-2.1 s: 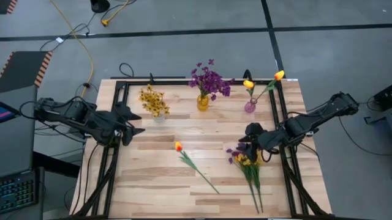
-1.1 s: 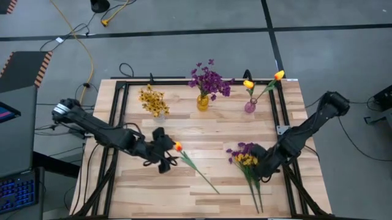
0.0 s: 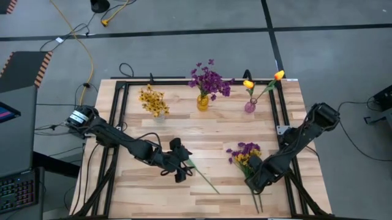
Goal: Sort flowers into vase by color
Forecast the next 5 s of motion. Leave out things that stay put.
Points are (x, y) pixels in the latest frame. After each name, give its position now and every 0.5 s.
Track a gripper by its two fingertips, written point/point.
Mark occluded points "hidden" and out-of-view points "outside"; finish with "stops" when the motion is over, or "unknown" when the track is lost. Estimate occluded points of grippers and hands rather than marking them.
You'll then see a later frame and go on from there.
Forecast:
yellow flower bunch: (252, 169) (250, 169) (250, 167) (251, 160) (246, 153) (240, 146) (234, 139) (218, 142) (211, 141) (209, 139) (209, 138)
robot's left gripper: (192, 155)/(194, 167) (192, 155)/(194, 167) (193, 155)/(195, 167) (190, 152)/(191, 166) (187, 147)/(189, 161) (192, 145)/(193, 160) (195, 139)/(197, 155) (207, 134)/(211, 149) (209, 138)/(211, 152) (209, 135)/(212, 146) (211, 139)/(211, 139)
robot's right gripper: (255, 179)/(261, 174) (257, 177)/(258, 177) (258, 178)/(259, 177) (262, 174)/(262, 173) (246, 159)/(246, 158) (237, 152)/(237, 151) (230, 141)/(230, 140) (217, 144)/(217, 143) (209, 145)/(209, 143) stops

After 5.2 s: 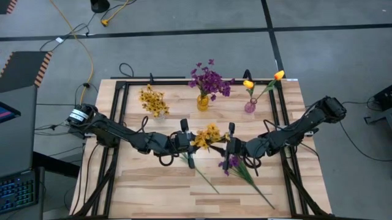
yellow flower bunch: (209, 137) (183, 129) (157, 121) (134, 119) (125, 100) (117, 86) (117, 85) (118, 85) (118, 85) (121, 85) (127, 86)
robot's left gripper: (210, 139)/(211, 139) (198, 136)/(199, 136) (163, 124)/(163, 124) (141, 120)/(142, 121) (132, 101)/(132, 101) (123, 89)/(123, 89) (123, 89)/(123, 89) (124, 88)/(124, 88) (124, 87)/(124, 87) (127, 86)/(127, 86) (134, 88)/(134, 88)

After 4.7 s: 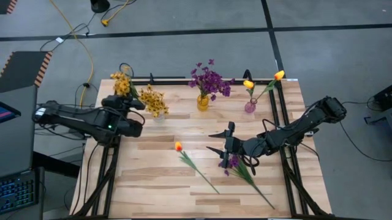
yellow flower bunch: (124, 85) (129, 87) (133, 89) (136, 91) (138, 92) (141, 93) (143, 94) (142, 95) (141, 97) (143, 98) (146, 99)
robot's left gripper: (130, 87)/(130, 87) (137, 89)/(137, 89) (140, 92)/(141, 92) (142, 95)/(143, 96) (140, 95)/(146, 97) (143, 97)/(150, 100) (144, 97)/(150, 101) (144, 102)/(150, 106) (142, 104)/(147, 108) (142, 102)/(148, 106) (147, 105)/(147, 105)

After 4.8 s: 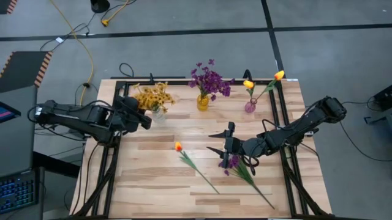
robot's left gripper: (146, 104)/(148, 106) (147, 105)/(147, 105) (148, 109)/(148, 109) (150, 111)/(151, 112) (149, 116)/(153, 119) (147, 118)/(150, 121) (145, 127)/(148, 131) (156, 135)/(158, 140) (169, 144)/(171, 149) (171, 146)/(173, 151) (175, 147)/(177, 152)
robot's right gripper: (207, 147)/(209, 136) (207, 147)/(209, 136) (207, 147)/(209, 136) (207, 147)/(209, 136) (207, 147)/(209, 136) (207, 147)/(209, 136) (208, 151)/(210, 140) (220, 161)/(220, 150) (236, 174)/(237, 165) (243, 172)/(247, 164) (243, 173)/(247, 166)

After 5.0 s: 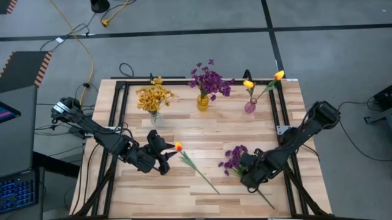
purple flower bunch: (239, 167) (237, 165) (235, 163) (231, 159) (218, 143) (209, 129) (207, 124) (206, 127) (205, 131) (205, 133) (203, 134)
robot's left gripper: (175, 147)/(177, 152) (175, 147)/(177, 152) (175, 147)/(177, 152) (175, 147)/(177, 152) (175, 145)/(177, 150) (176, 142)/(178, 147) (179, 141)/(182, 145) (187, 137)/(189, 146) (193, 128)/(195, 139) (197, 130)/(199, 140) (211, 129)/(213, 139)
robot's right gripper: (243, 173)/(247, 166) (243, 175)/(248, 168) (245, 171)/(246, 170) (240, 164)/(240, 164) (222, 148)/(222, 148) (213, 134)/(213, 133) (211, 125)/(212, 124) (210, 126)/(210, 125) (207, 131)/(207, 130) stops

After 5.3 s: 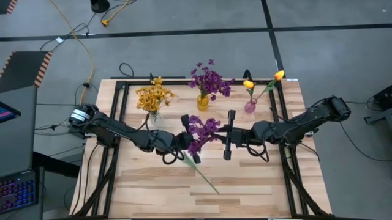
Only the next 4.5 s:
purple flower bunch: (202, 133) (201, 133) (201, 131) (202, 121) (203, 107) (205, 100) (206, 98) (206, 96) (204, 93) (201, 90)
robot's left gripper: (211, 129)/(213, 135) (212, 132)/(212, 132) (211, 129)/(211, 130) (205, 119)/(206, 119) (209, 107)/(210, 108) (210, 99)/(211, 100) (211, 97)/(211, 98) (210, 96)/(211, 97) (209, 94)/(209, 95) (206, 93)/(207, 93)
robot's right gripper: (207, 132)/(207, 131) (207, 133)/(207, 131) (207, 132)/(209, 123) (209, 135)/(211, 125) (213, 140)/(215, 131) stops

